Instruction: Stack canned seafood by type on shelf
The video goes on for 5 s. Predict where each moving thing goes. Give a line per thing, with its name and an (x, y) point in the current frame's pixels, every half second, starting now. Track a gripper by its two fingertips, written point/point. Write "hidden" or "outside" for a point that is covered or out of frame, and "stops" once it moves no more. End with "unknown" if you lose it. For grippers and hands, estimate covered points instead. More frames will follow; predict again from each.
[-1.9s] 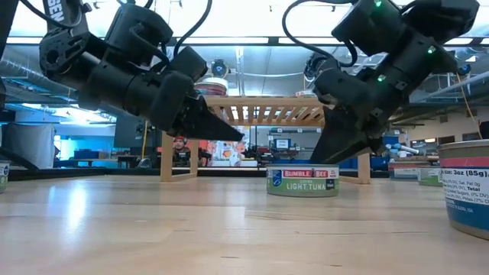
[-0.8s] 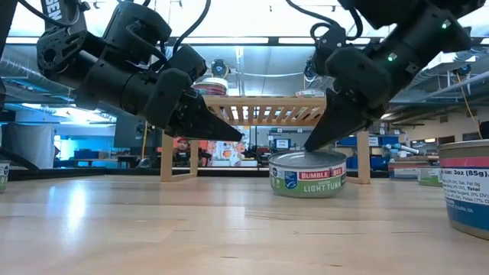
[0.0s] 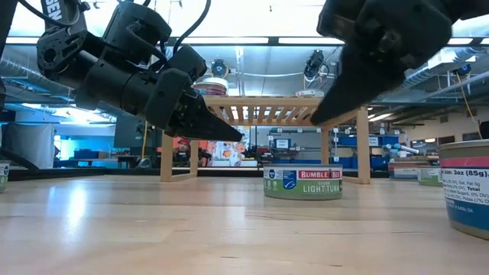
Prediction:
green Bumble Bee tuna can: (303, 182) (303, 182) (304, 182) (310, 182) (315, 182) (312, 182) (312, 182) (312, 182) (309, 181) stops
robot's left gripper: (240, 137)/(240, 137) (240, 138)/(240, 137) (240, 138)/(240, 138) (240, 138)/(240, 138) (241, 137)/(241, 137) (243, 136)/(243, 135) (275, 155)/(275, 155) (280, 159)/(280, 159) (286, 165)/(286, 165) stops
robot's right gripper: (313, 124)/(313, 125) (314, 147)/(318, 150) (318, 164)/(323, 168) (319, 167)/(323, 170) (313, 162)/(313, 162) (316, 135)/(315, 136) (364, 150)/(363, 150) (357, 174)/(356, 174) (352, 169)/(352, 169) (344, 153)/(343, 153) (340, 198)/(339, 198)

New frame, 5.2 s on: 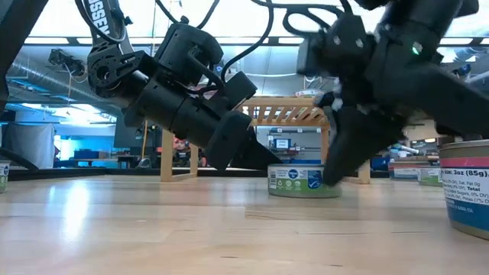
green Bumble Bee tuna can: (304, 180) (298, 158) (291, 156) (287, 156) (285, 158) (287, 158) (291, 159) (291, 159) (291, 159) (294, 158) (290, 118)
robot's left gripper: (285, 168)/(285, 168) (282, 173)/(282, 173) (280, 177)/(280, 177) (273, 180)/(273, 180) (263, 190)/(263, 190) (244, 175)/(244, 175) (238, 162)/(238, 163) stops
robot's right gripper: (329, 183)/(328, 182) (308, 132)/(308, 132) (299, 125)/(298, 125) (295, 127)/(295, 127) (288, 128)/(288, 128) (286, 120)/(287, 122) (276, 83)/(271, 87) (310, 109)/(286, 105) (303, 135)/(279, 129) (301, 146)/(282, 144) (289, 110)/(276, 110)

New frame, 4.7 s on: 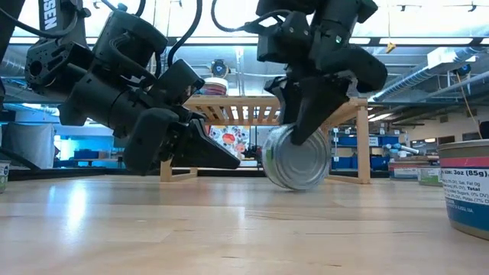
green Bumble Bee tuna can: (296, 157) (286, 92) (310, 54) (320, 50) (322, 68) (324, 86) (325, 91) (325, 94) (322, 95) (318, 96) (316, 96)
robot's right gripper: (297, 142)/(284, 141) (286, 80)/(276, 78) (314, 40)/(308, 30) (314, 53)/(311, 41) (321, 79)/(318, 69) (321, 95)/(318, 82) (316, 95)/(311, 79) (305, 78)/(304, 66) (308, 93)/(308, 93) (303, 96)/(303, 96) (309, 70)/(309, 70)

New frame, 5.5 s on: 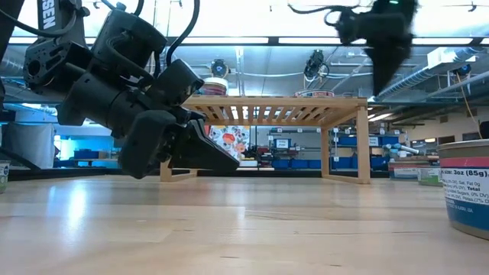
robot's right gripper: (378, 97)/(378, 97) (434, 135)/(434, 135) (442, 153)/(442, 153) (445, 157)/(445, 157) (446, 162)/(446, 162) (472, 169)/(472, 169) (455, 167)/(455, 167) outside outside (377, 94)/(377, 94) (395, 110)/(395, 110)

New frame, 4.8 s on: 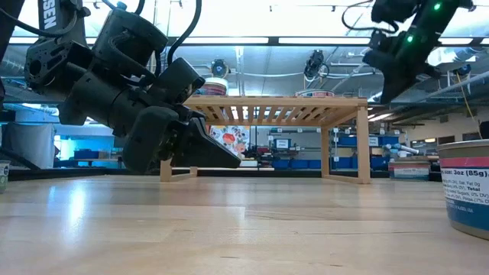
blue and pink salmon can: (409, 171) (409, 171) (409, 171) (421, 164) (423, 163) stops
robot's right gripper: (383, 104)/(383, 104) (407, 134)/(407, 134) (419, 159)/(419, 159) (438, 167)/(438, 167) (449, 166)/(449, 166) (442, 122)/(442, 122) (437, 117)/(428, 114) (421, 128)/(403, 122) (427, 140)/(410, 135) (426, 147)/(409, 143) (419, 150)/(405, 146)

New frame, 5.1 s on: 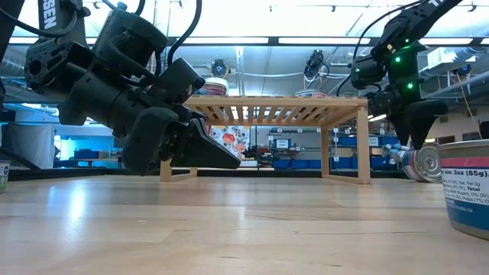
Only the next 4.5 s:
blue and pink salmon can: (425, 163) (425, 151) (426, 139) (422, 124) (403, 93) (400, 68) (364, 47) (280, 32) (222, 47) (227, 58)
robot's right gripper: (418, 150)/(405, 146) (441, 161)/(426, 157) (436, 153)/(426, 151) (421, 116)/(415, 116) (398, 81)/(395, 83) (400, 62)/(396, 68) (385, 38)/(382, 50) (274, 17)/(282, 36) (224, 43)/(230, 61) (228, 50)/(234, 66)

